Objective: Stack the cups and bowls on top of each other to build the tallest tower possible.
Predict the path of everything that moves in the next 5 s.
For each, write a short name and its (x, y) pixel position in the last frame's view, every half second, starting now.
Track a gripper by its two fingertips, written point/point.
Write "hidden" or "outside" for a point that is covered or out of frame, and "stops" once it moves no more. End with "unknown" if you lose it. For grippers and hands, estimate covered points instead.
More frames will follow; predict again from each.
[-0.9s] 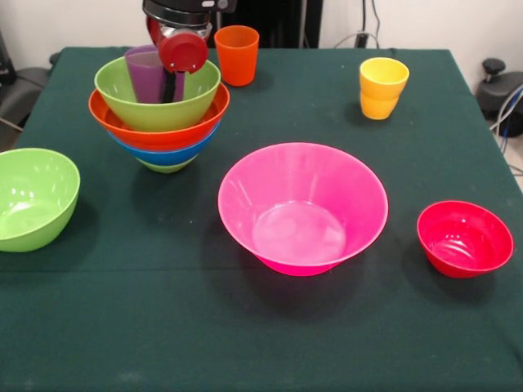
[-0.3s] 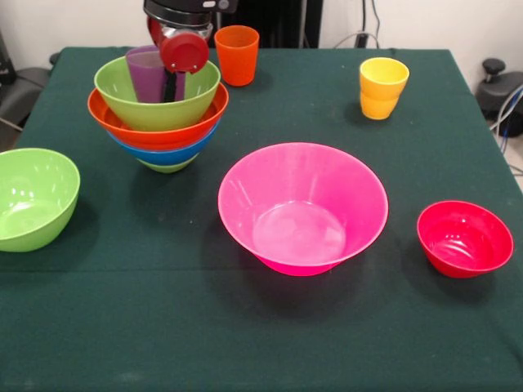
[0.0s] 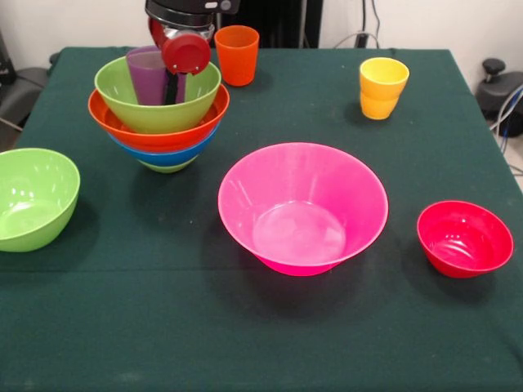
purple cup: (157, 81) (157, 81) (157, 81) (158, 80) (157, 80) (153, 78) (156, 76) (155, 76) (152, 75) (164, 71) (164, 71)
large green bowl: (158, 94) (156, 94) (156, 94) (156, 94) (156, 93) (154, 91) (158, 89) (157, 89) (153, 87) (161, 82) (161, 82)
orange bowl: (159, 112) (157, 112) (157, 112) (157, 112) (156, 111) (154, 109) (157, 108) (156, 108) (152, 106) (158, 100) (158, 100)
robot gripper: (169, 106)/(165, 94) (169, 106)/(165, 94) (169, 106)/(165, 94) (170, 106)/(166, 94) (171, 106)/(166, 93) (179, 108)/(164, 87) (183, 107)/(168, 87) (182, 107)/(168, 87) (176, 104)/(162, 84) (177, 97)/(164, 77) (175, 91)/(165, 71)

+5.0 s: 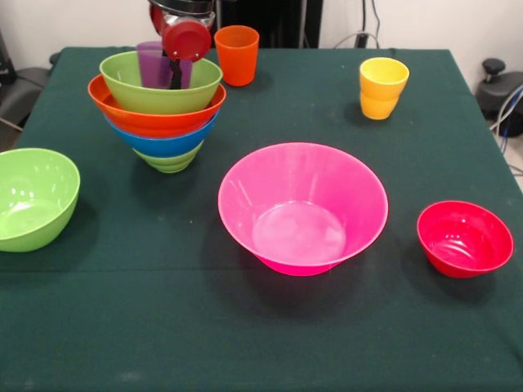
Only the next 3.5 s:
robot gripper: (175, 91)/(165, 71) (177, 91)/(166, 71) (173, 92)/(163, 72) (172, 94)/(162, 73) (174, 95)/(163, 75) (173, 97)/(163, 77) (173, 101)/(163, 81) (173, 105)/(163, 84)

